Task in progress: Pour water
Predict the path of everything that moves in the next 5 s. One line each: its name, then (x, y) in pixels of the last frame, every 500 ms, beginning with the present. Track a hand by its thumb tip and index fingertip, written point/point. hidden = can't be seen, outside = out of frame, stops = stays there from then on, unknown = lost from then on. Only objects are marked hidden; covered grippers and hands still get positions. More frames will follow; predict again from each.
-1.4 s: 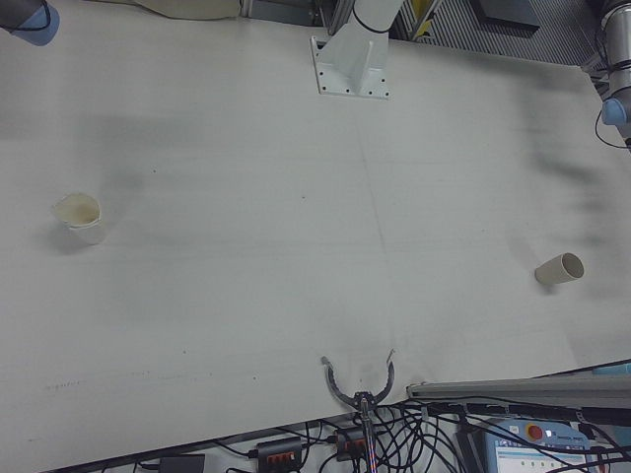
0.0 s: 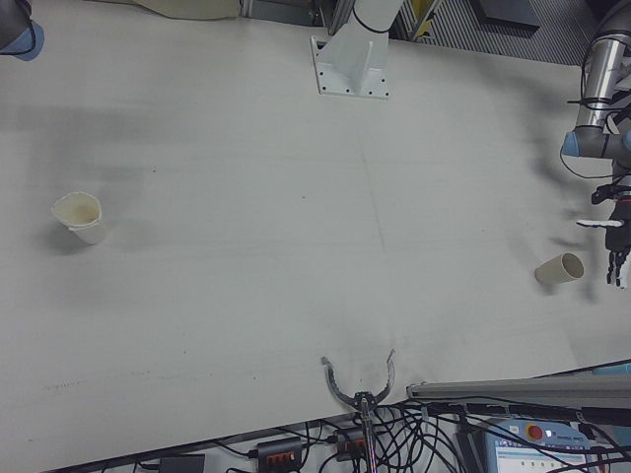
white paper cup with spout: (80, 217) (80, 217) (80, 217) (80, 217) (80, 217) (80, 217) (80, 217) (80, 217) (82, 217) (93, 216) (104, 216)
beige paper cup: (559, 269) (559, 270) (558, 270) (558, 271) (562, 266) (567, 261) (572, 256) (575, 251) (576, 249) (578, 247) (579, 244)
left robot hand: outside outside outside outside outside outside outside (50, 190)/(12, 256) (75, 171)/(42, 254) (83, 183)/(72, 250) (90, 196)/(102, 246)
right robot hand: (578, 223)/(622, 287) (564, 231)/(602, 287) (551, 239)/(582, 288) (538, 248)/(562, 289) (542, 247)/(566, 282) (548, 246)/(572, 274) (554, 245)/(578, 267) (556, 241)/(582, 262) (557, 238)/(583, 259) (559, 236)/(584, 257) (560, 234)/(586, 254)

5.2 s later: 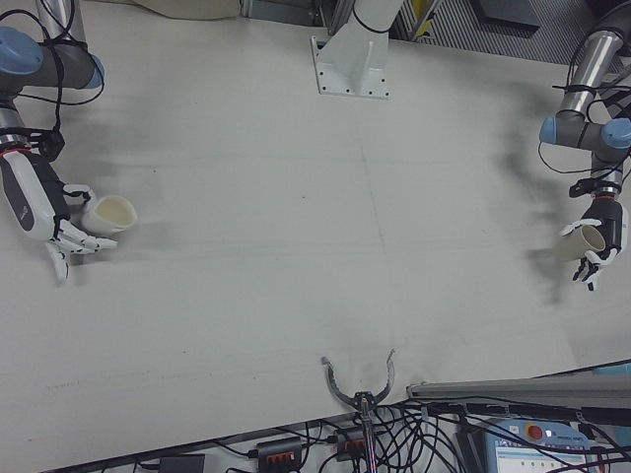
white paper cup with spout: (108, 216) (101, 199) (94, 183) (168, 167) (293, 152) (390, 144) (401, 158) (386, 170) (321, 178) (165, 208) (18, 236)
beige paper cup: (580, 243) (547, 239) (515, 234) (480, 224) (444, 211) (417, 198) (419, 187) (429, 182) (451, 187) (498, 198) (544, 211)
left robot hand: (94, 201)/(115, 244) (86, 181)/(112, 239) (79, 160)/(109, 234) (153, 149)/(185, 219) (278, 143)/(311, 198) (375, 142)/(408, 184) (388, 152)/(418, 196) (372, 162)/(402, 210) (302, 173)/(336, 228) (147, 200)/(181, 258) (2, 227)/(36, 284)
right robot hand: (561, 234)/(587, 253) (529, 227)/(553, 249) (496, 221)/(519, 245) (462, 209)/(482, 234) (428, 195)/(443, 219) (402, 180)/(414, 205) (407, 168)/(417, 194) (417, 163)/(427, 188) (436, 169)/(451, 192) (482, 182)/(501, 204) (527, 196)/(549, 217)

